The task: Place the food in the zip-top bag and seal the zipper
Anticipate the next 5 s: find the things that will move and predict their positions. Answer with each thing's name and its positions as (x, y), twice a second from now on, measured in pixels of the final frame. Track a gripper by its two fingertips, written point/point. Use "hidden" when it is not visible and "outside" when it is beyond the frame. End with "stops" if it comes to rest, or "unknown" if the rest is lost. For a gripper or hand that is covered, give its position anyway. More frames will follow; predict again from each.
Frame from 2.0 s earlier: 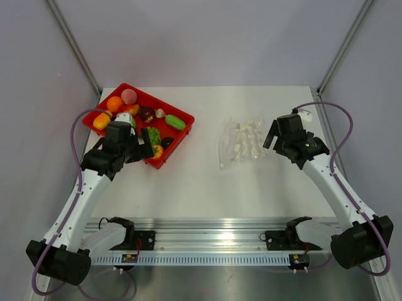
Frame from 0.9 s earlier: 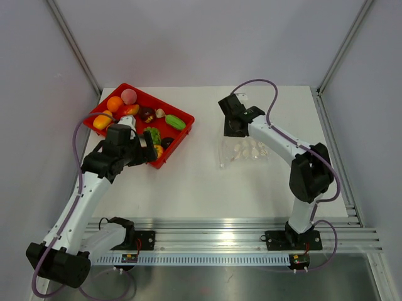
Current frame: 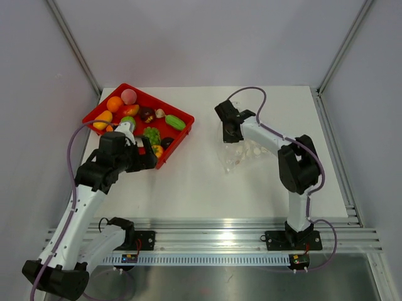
clear zip-top bag: (242, 145) (227, 138) (228, 145) (231, 150) (230, 156) (226, 157) (228, 156) (232, 155) (236, 154) (237, 154) (231, 154)
robot's left gripper: (136, 162)/(158, 159) (186, 157)/(203, 156) (202, 147)/(217, 145) (213, 144)/(224, 142) (220, 147)/(220, 147) (220, 149)/(220, 149) (207, 149)/(218, 149) (216, 152)/(227, 158) (225, 157)/(236, 164) (234, 156)/(235, 157) (224, 151)/(224, 151)
robot's right gripper: (231, 141)/(231, 141) (227, 138)/(227, 138) (226, 143)/(226, 143) (227, 146)/(227, 146) (227, 145)/(240, 146) (232, 152)/(247, 156) (237, 157)/(237, 157) (241, 153)/(241, 153) stops

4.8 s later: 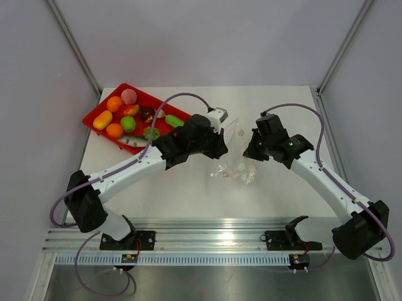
clear zip-top bag: (235, 155) (226, 153) (230, 156) (226, 160) (222, 155) (217, 158) (229, 156) (238, 154) (238, 154) (236, 153) (227, 150)
green grape bunch: (152, 135) (152, 135) (152, 135) (152, 135) (152, 135) hidden hidden (152, 135) (152, 135) (153, 134) (156, 128)
robot's left gripper: (227, 150)/(227, 150) (227, 150)/(227, 150) (229, 151)/(229, 151) (229, 152)/(229, 152) (219, 154)/(227, 158) (215, 147)/(219, 149) (225, 148)/(229, 151) (167, 125)/(179, 122) (139, 141)/(156, 133) (144, 136)/(158, 129) (152, 135)/(154, 134)
robot's right gripper: (246, 154)/(246, 154) (241, 154)/(255, 159) (238, 135)/(255, 140) (225, 144)/(232, 145) (237, 145)/(237, 145) (240, 145)/(240, 145) stops

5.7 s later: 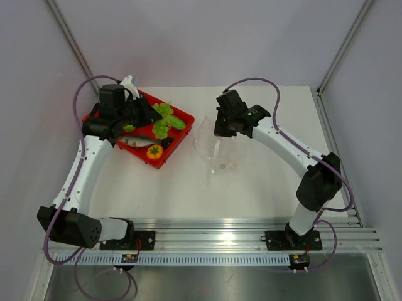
clear zip-top bag: (215, 145) (213, 145) (213, 145) (214, 144) (217, 147) (217, 149) (215, 149) (215, 149) (214, 148) (210, 148) (204, 146)
green grape bunch: (161, 120) (195, 132) (201, 127) (211, 141) (221, 155) (219, 156) (217, 157) stops
orange tomato: (155, 152) (155, 152) (155, 152) (155, 152) (155, 152) (155, 152) (155, 152) (154, 152) (152, 146) (153, 130) (164, 123)
robot's left gripper: (159, 117)/(161, 116) (193, 131)/(195, 130) (198, 121)/(199, 121) (196, 136)/(210, 130) (188, 122)/(200, 121) (153, 138)/(169, 134) (145, 150)/(164, 147) (146, 154)/(163, 151) (145, 150)/(161, 147) (142, 129)/(158, 126) (155, 123)/(170, 120)
robot's right gripper: (216, 134)/(216, 134) (213, 132)/(213, 132) (213, 132)/(213, 132) (213, 131)/(213, 131) (214, 133)/(214, 133) (216, 134)/(216, 134) (216, 133)/(216, 133) (216, 134)/(216, 134) (216, 134)/(216, 134) (208, 130)/(208, 130) (196, 129)/(196, 129)

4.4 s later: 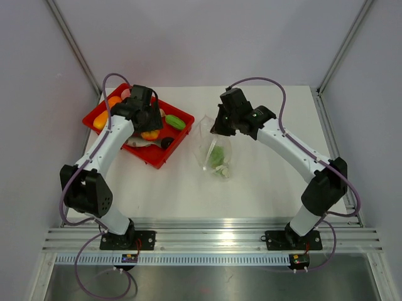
clear zip-top bag: (212, 148) (205, 146) stops
orange tomato: (150, 132) (161, 124) (181, 130) (200, 151) (204, 157) stops
dark purple plum: (167, 143) (167, 143) (167, 143) (167, 143) (167, 143) (167, 143) (167, 143) (167, 143) (159, 131) (162, 122) (189, 135)
robot's left gripper: (142, 131)/(159, 128) (149, 123)/(166, 120) (178, 130)/(192, 128) (183, 140)/(201, 137) (176, 125)/(189, 124) (155, 135)/(171, 128) (154, 142)/(170, 132) (159, 149)/(174, 140) (155, 141)/(167, 134) (158, 121)/(172, 113) (183, 128)/(197, 124)
robot's right gripper: (212, 131)/(212, 131) (197, 130)/(197, 130) (197, 129)/(197, 129) (201, 129)/(201, 129) (204, 131)/(204, 131) stops

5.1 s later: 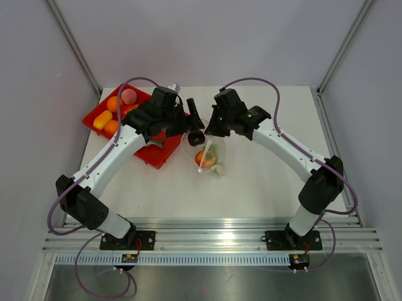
dark purple plum: (196, 138) (203, 142) stops
grey toy fish: (141, 142) (141, 142) (141, 142) (141, 142) (141, 142) (141, 142) hidden hidden hidden (163, 107) (188, 114)
robot's left gripper: (184, 132)/(203, 126) (172, 126)/(188, 121) (140, 147)/(155, 139) (141, 142)/(158, 138) (136, 141)/(150, 145) (140, 138)/(153, 146) (139, 137)/(150, 144) (145, 138)/(145, 138) (146, 120)/(146, 120) (158, 105)/(159, 105) (186, 115)/(186, 115)

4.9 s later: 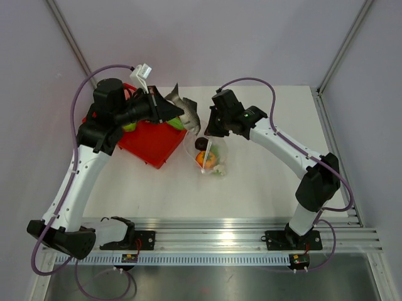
green grape bunch: (212, 157) (212, 157) (211, 162) (214, 165) (216, 168) (217, 170) (218, 171) (218, 172) (219, 172) (219, 173) (215, 174)
grey toy fish: (187, 112) (196, 129) (199, 133) (202, 139) (207, 147) (210, 153) (211, 154) stops
robot's left gripper: (182, 110)/(182, 110) (192, 126)/(192, 126) (197, 128)/(197, 128) (198, 134)/(198, 134) (200, 145)/(209, 140) (190, 138)/(196, 137) (173, 151)/(185, 149) (177, 152)/(188, 152) (169, 148)/(185, 147) (183, 155)/(183, 155) (185, 148)/(185, 148)
robot's right gripper: (206, 133)/(206, 133) (204, 131)/(204, 131) (205, 131)/(205, 131) (203, 131)/(203, 131) (202, 130)/(202, 130) (202, 130)/(202, 130) (203, 130)/(204, 130) (207, 133)/(207, 133) (208, 134)/(208, 134) (215, 131)/(219, 132) (220, 135)/(220, 135)

